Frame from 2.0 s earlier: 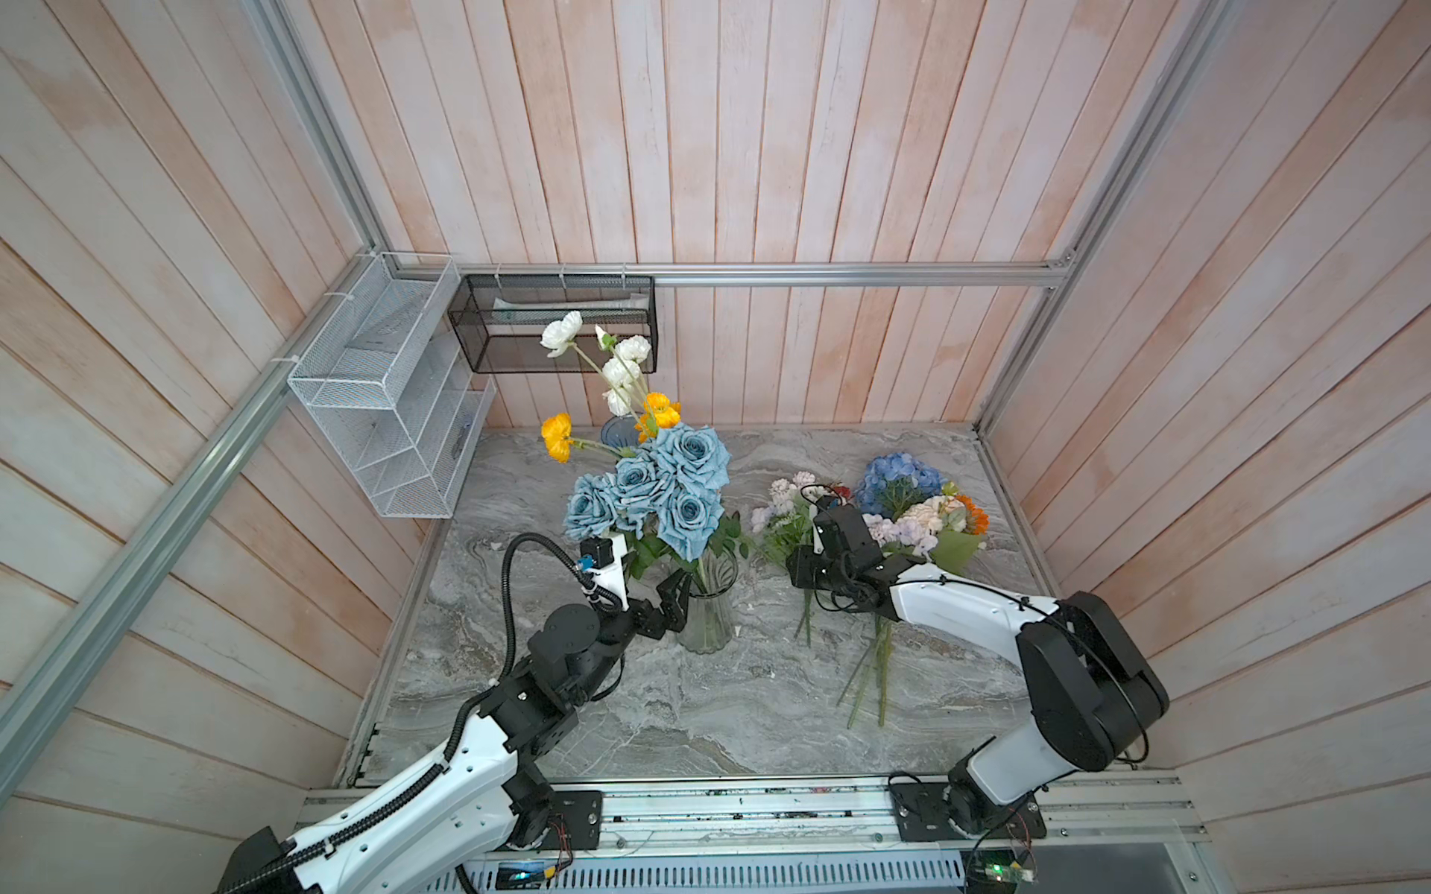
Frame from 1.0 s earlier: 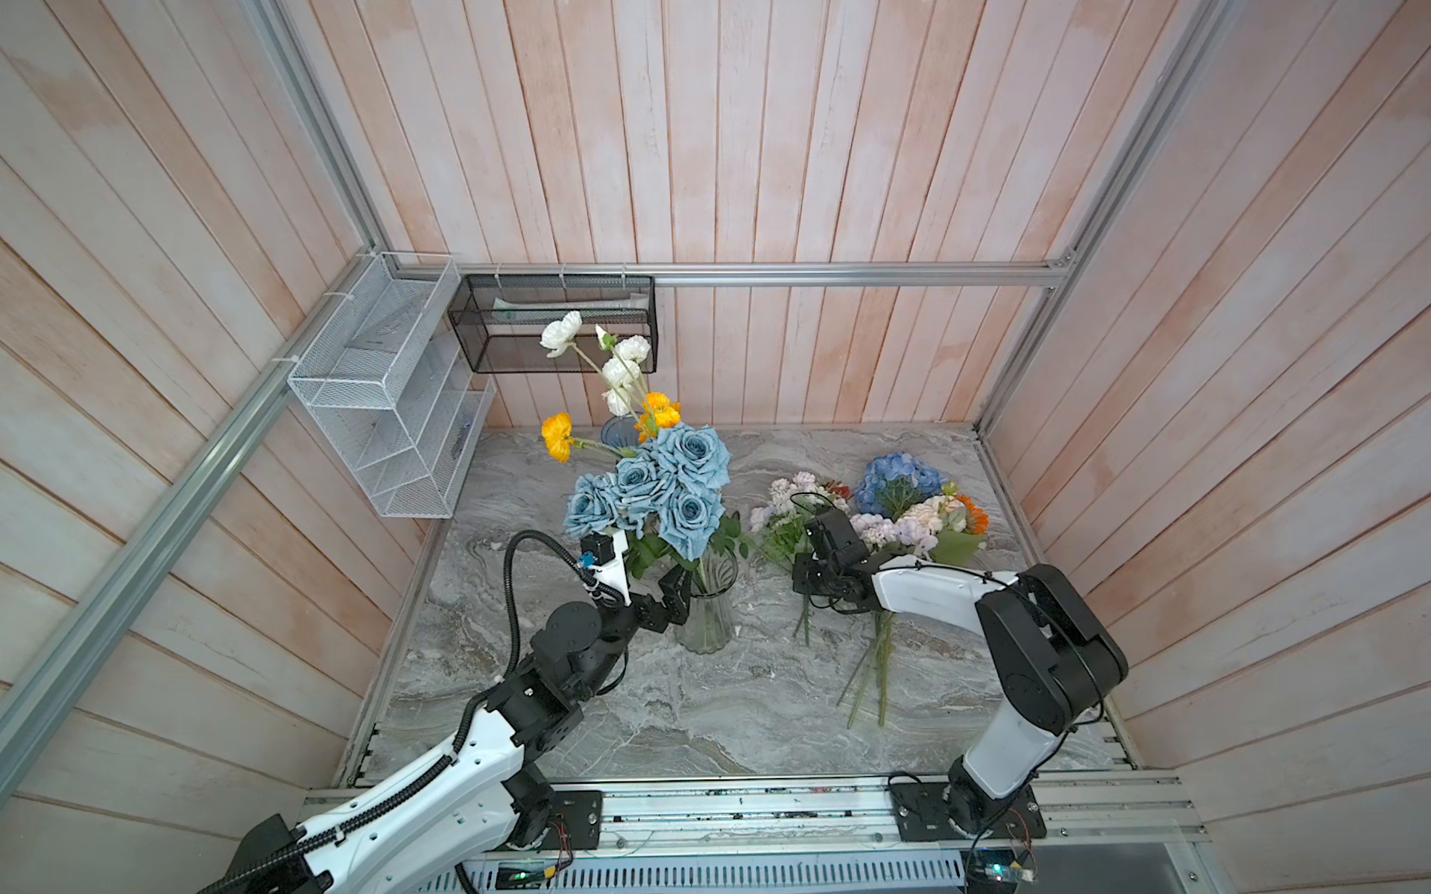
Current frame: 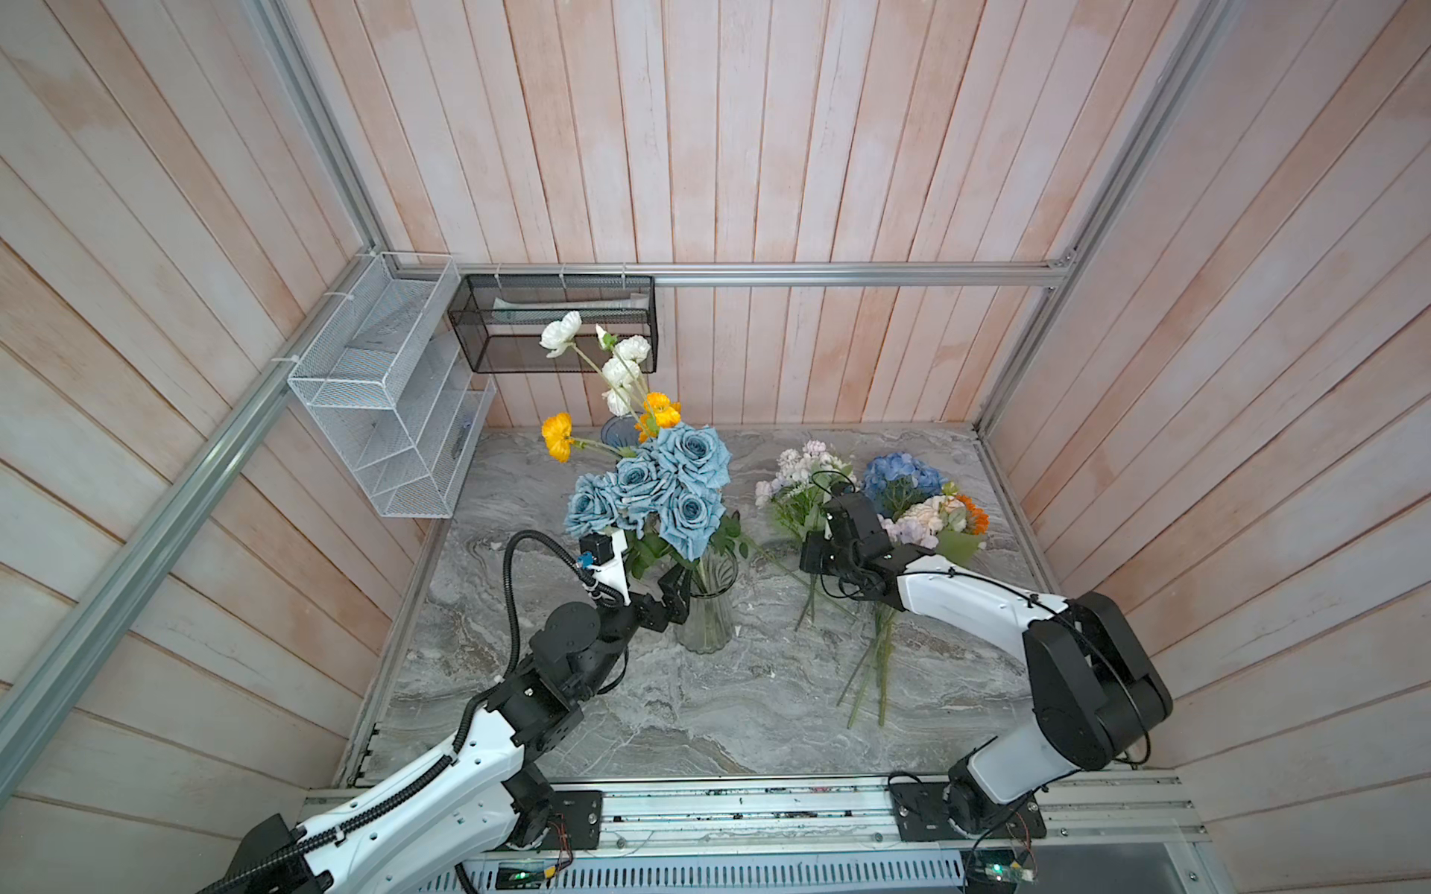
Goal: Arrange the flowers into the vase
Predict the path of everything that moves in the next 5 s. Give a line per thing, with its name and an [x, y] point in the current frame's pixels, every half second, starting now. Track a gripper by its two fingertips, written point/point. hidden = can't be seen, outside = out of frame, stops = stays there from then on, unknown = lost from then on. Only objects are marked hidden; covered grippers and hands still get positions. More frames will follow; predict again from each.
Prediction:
pastel pink and lilac bouquet: [805, 496] [812, 450] [819, 405] [789, 426] [772, 457] [755, 485] [760, 505] [765, 510] [745, 523] [740, 537] [742, 539]
robot's right gripper: [809, 546]/[811, 546] [816, 483]/[817, 483] [811, 452]/[812, 452] [769, 494]/[770, 493] [750, 511]/[751, 509] [729, 528]/[730, 527] [726, 554]/[739, 538] [736, 549]/[754, 528] [722, 556]/[734, 543] [710, 579]/[728, 559] [726, 619]/[752, 586]

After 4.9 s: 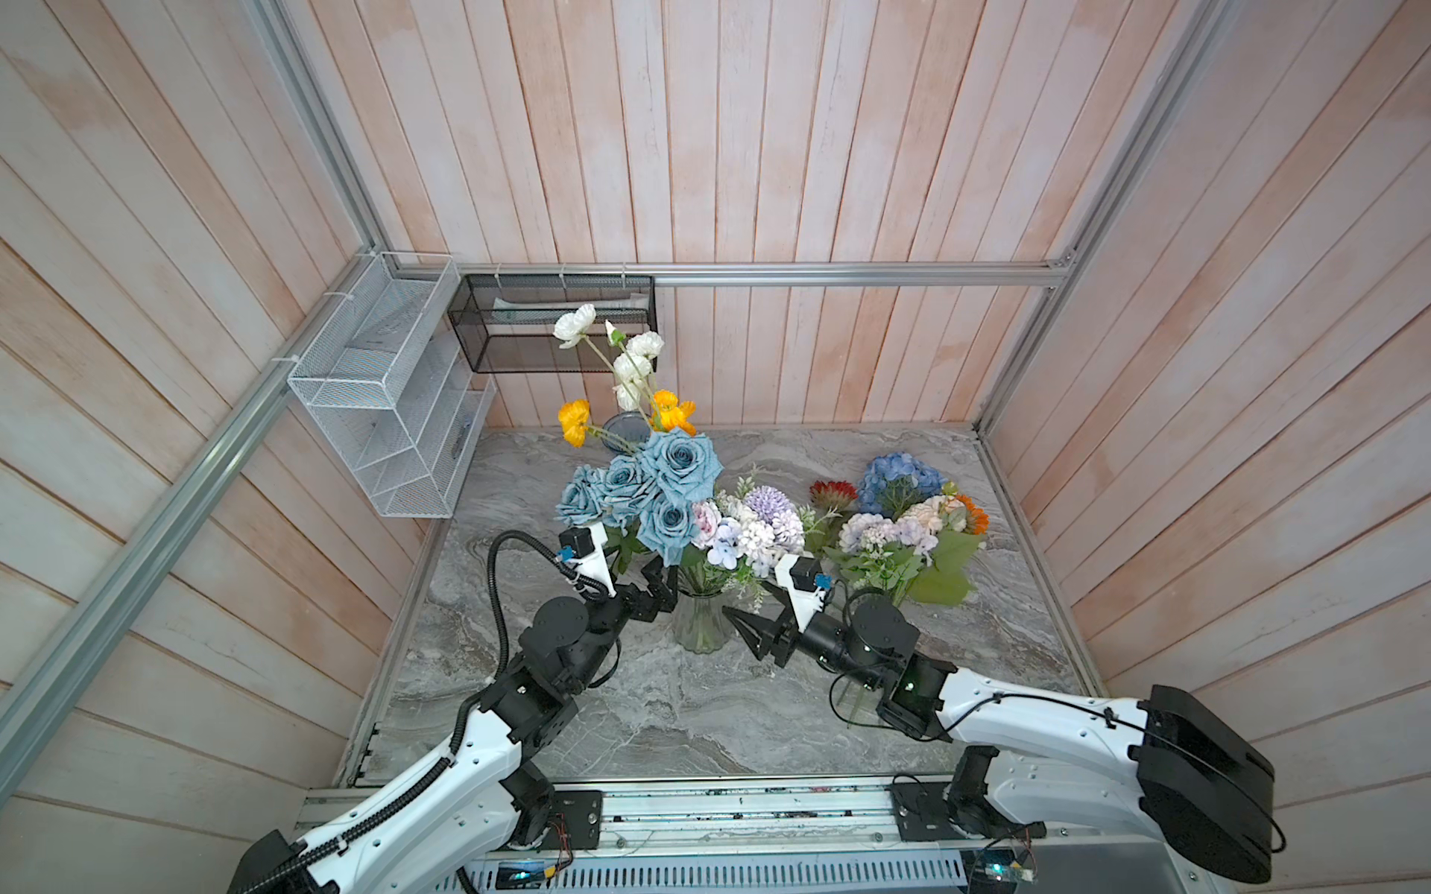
pastel pink and lilac bouquet: [742, 539] [742, 541] [742, 538] [738, 530] [725, 510] [727, 510] [727, 510] [725, 515] [718, 521] stops
red sunflower: [823, 527] [823, 527] [823, 527] [823, 527] [823, 527] [823, 527] [823, 527] [823, 527] [823, 527] [821, 526] [828, 493]
white flower stem: [622, 371] [620, 371] [619, 371] [609, 370] [572, 367] stops
yellow flower stem: [628, 431] [628, 431] [628, 431] [621, 429] [595, 422] [595, 422] [595, 422] [598, 421] [608, 417] stops
robot's left gripper: [626, 543]/[677, 546] [627, 559]/[678, 564] [612, 579]/[663, 578] [605, 589]/[655, 581] [599, 594]/[648, 584] [599, 584]/[648, 573] [591, 573]/[638, 560] [588, 571]/[635, 556] [592, 572]/[639, 559] stops
robot's right gripper: [724, 609]/[750, 576] [731, 647]/[756, 607] [707, 626]/[734, 584] [697, 601]/[714, 576] [697, 585]/[716, 557] [740, 595]/[763, 565] [814, 530]/[836, 528] [798, 564]/[814, 568] [806, 570]/[822, 574] [813, 567]/[820, 569] [823, 545]/[825, 546]

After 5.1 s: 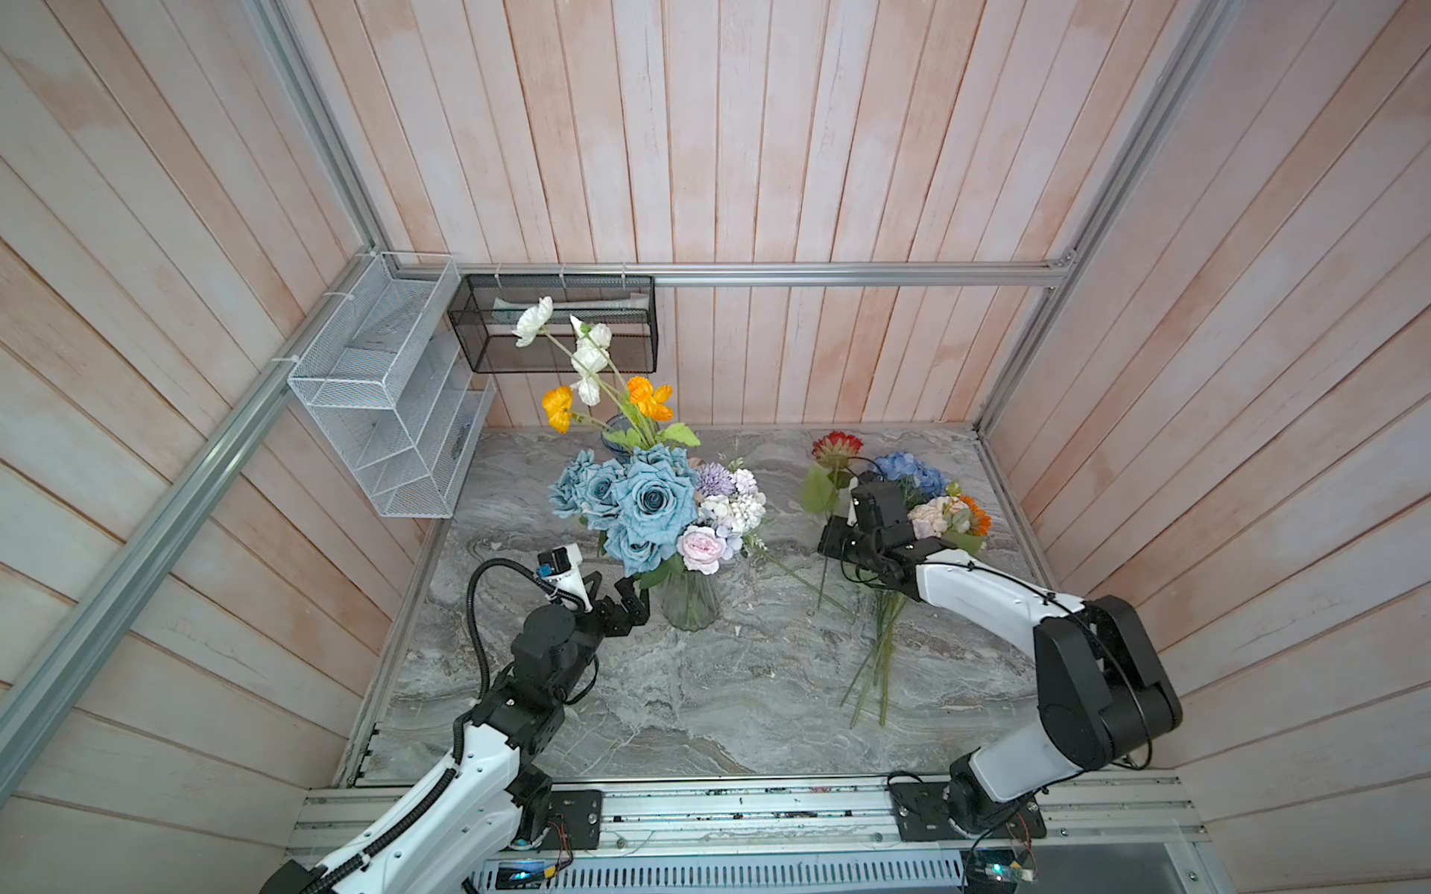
red sunflower: [830, 485] [842, 437] [841, 420] [820, 439] [790, 458] [740, 483] [711, 507] [709, 516] [708, 527] [710, 536] [730, 560]
white flower stem: [579, 362] [581, 361] [592, 356] [611, 348] stops
robot's left gripper: [600, 574]/[647, 568] [634, 579]/[678, 590] [652, 536]/[699, 549] [648, 522]/[696, 530] [642, 518]/[690, 524] stops
robot's right gripper: [827, 532]/[829, 533] [834, 484]/[835, 485] [823, 483]/[824, 483] [790, 509]/[791, 508] [749, 516]/[750, 514] [701, 530]/[702, 528] [686, 538]/[687, 536] [684, 540]/[685, 537] [690, 536]/[692, 534] [685, 550]/[686, 547] [695, 571]/[702, 558]

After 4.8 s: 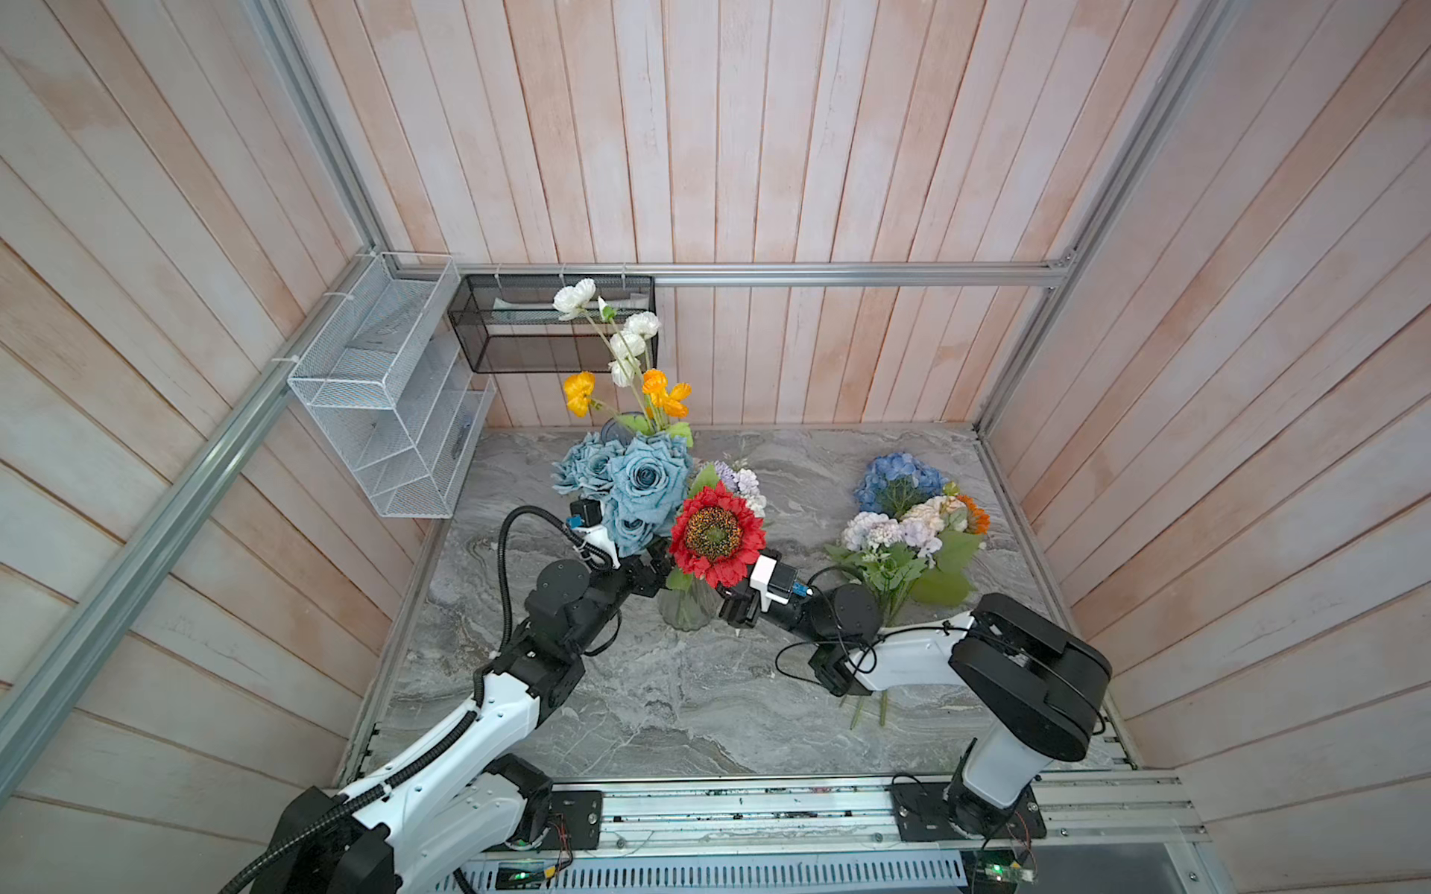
red sunflower: [711, 541] [751, 581] [774, 591] [757, 554] [723, 544] [708, 554] [704, 568] [710, 579] [706, 570] stops
robot's right gripper: [690, 559]/[691, 557] [706, 573]/[720, 544] [705, 564]/[707, 561] [703, 554]/[704, 552] [692, 561]/[693, 559] [686, 568]/[690, 560] [707, 589]/[719, 565] [694, 589]/[707, 563] [680, 560]/[686, 550] stops

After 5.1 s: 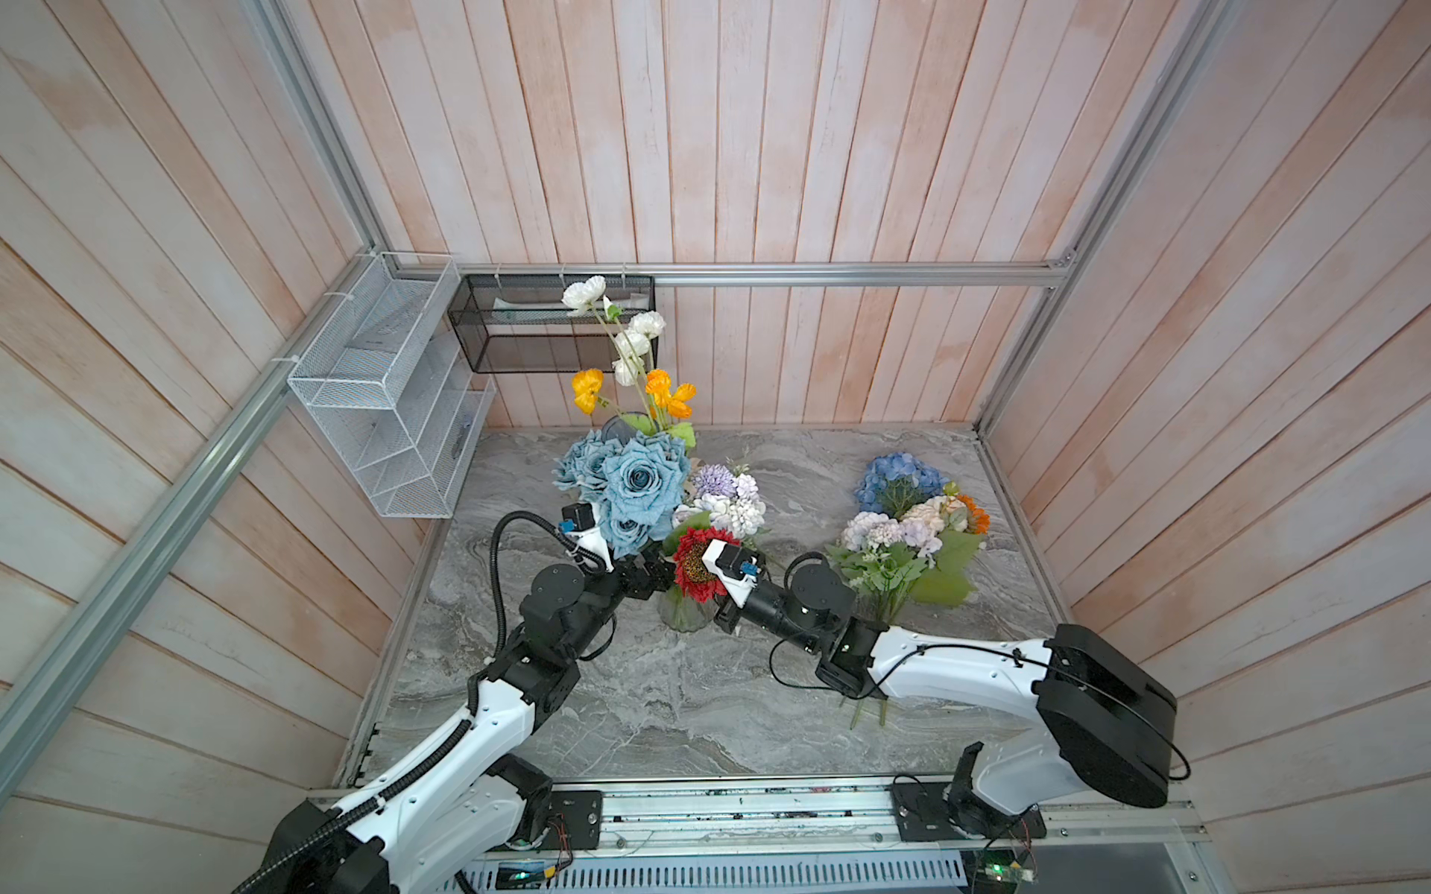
pastel pink and lilac bouquet: [715, 514] [713, 516] [709, 519] [709, 519] [709, 519] [709, 516] [704, 498] [715, 503] [711, 499] [707, 496] [673, 485]
red sunflower: [702, 561] [698, 559] [686, 563] [698, 572] [699, 572] [702, 565] [713, 541] [723, 552] [721, 546] [720, 539] [691, 521]
clear glass vase: [691, 586] [686, 590] [682, 592] [682, 592] [682, 592] [682, 590] [686, 581] [689, 581] [685, 578] [682, 574] [651, 565]
blue rose bouquet: [628, 496] [628, 498] [624, 496] [628, 494] [628, 494] [628, 489] [624, 485] [635, 489] [630, 488] [624, 485] [593, 478]
white flower stem: [624, 342] [622, 344] [633, 342] [622, 344] [622, 344] [624, 342] [581, 349] [597, 345] [582, 347] [566, 351] [519, 349]
yellow flower stem: [635, 407] [635, 407] [644, 407] [646, 407] [646, 407] [644, 405] [613, 407] [624, 407] [614, 407] [604, 407] [559, 407]
robot's left gripper: [630, 527]/[676, 530] [625, 537]/[672, 540] [609, 557]/[659, 563] [616, 590]/[664, 597] [647, 593]/[696, 608] [653, 556]/[704, 570] [657, 539]/[710, 552] [659, 542]/[713, 555] [661, 532]/[715, 545] [667, 531]/[705, 540] [631, 526]/[671, 529]
robot's right gripper: [681, 564]/[683, 561] [685, 565]/[686, 563] [677, 572]/[687, 555] [715, 608]/[738, 571] [776, 558]/[820, 531] [789, 533]/[834, 514] stops

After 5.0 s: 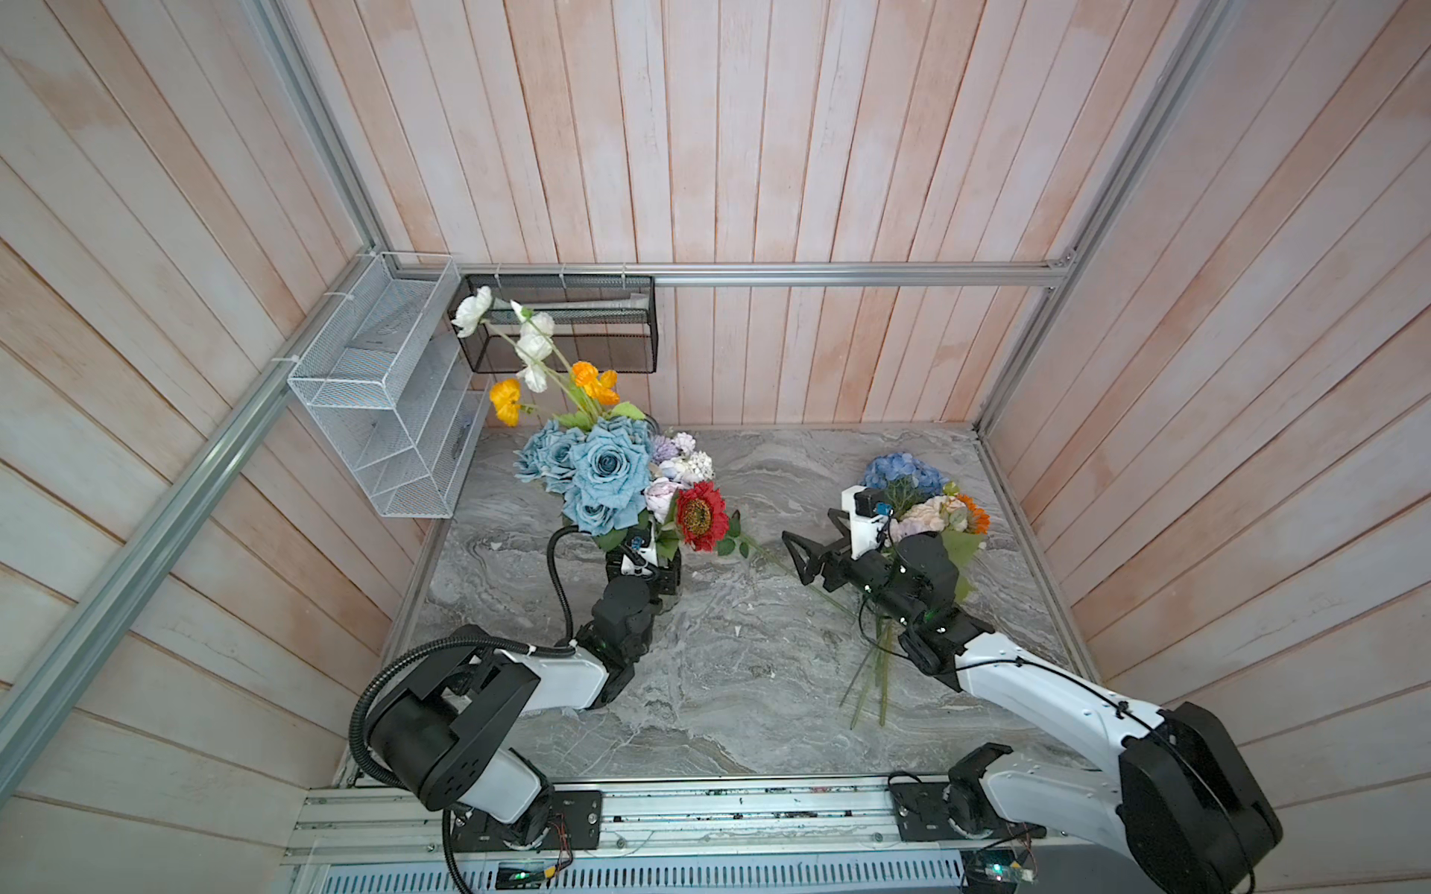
pastel pink and lilac bouquet: [673, 485] [604, 474] [561, 472] [545, 479] [542, 488] stops
red sunflower: [691, 521] [633, 501] [594, 491] [573, 506] [561, 527] [563, 531] [561, 525] [561, 525] [561, 525] [563, 512] [563, 510]
clear glass vase: [651, 565] [595, 557] [561, 553] [546, 557] [545, 571] stops
blue rose bouquet: [593, 478] [525, 476] [484, 476] [458, 483] [450, 492] [449, 497] stops
white flower stem: [519, 349] [414, 362] [376, 358] [369, 358] [387, 352] stops
yellow flower stem: [559, 407] [465, 416] [437, 412] [435, 411] [456, 408] stops
robot's left gripper: [632, 526]/[671, 530] [568, 524]/[608, 519] [522, 527]/[561, 516] [504, 530]/[561, 508] [509, 555]/[566, 531] [533, 588]/[587, 565] [603, 595]/[661, 582] [670, 551]/[728, 553] [633, 503]/[687, 497] [615, 470]/[666, 458] [609, 448]/[658, 437]
robot's right gripper: [785, 534]/[827, 513] [784, 534]/[826, 514] [785, 531]/[827, 515] [778, 522]/[820, 505] [740, 513]/[781, 492] [740, 511]/[781, 490] [749, 519]/[790, 499] [763, 521]/[806, 502] stops

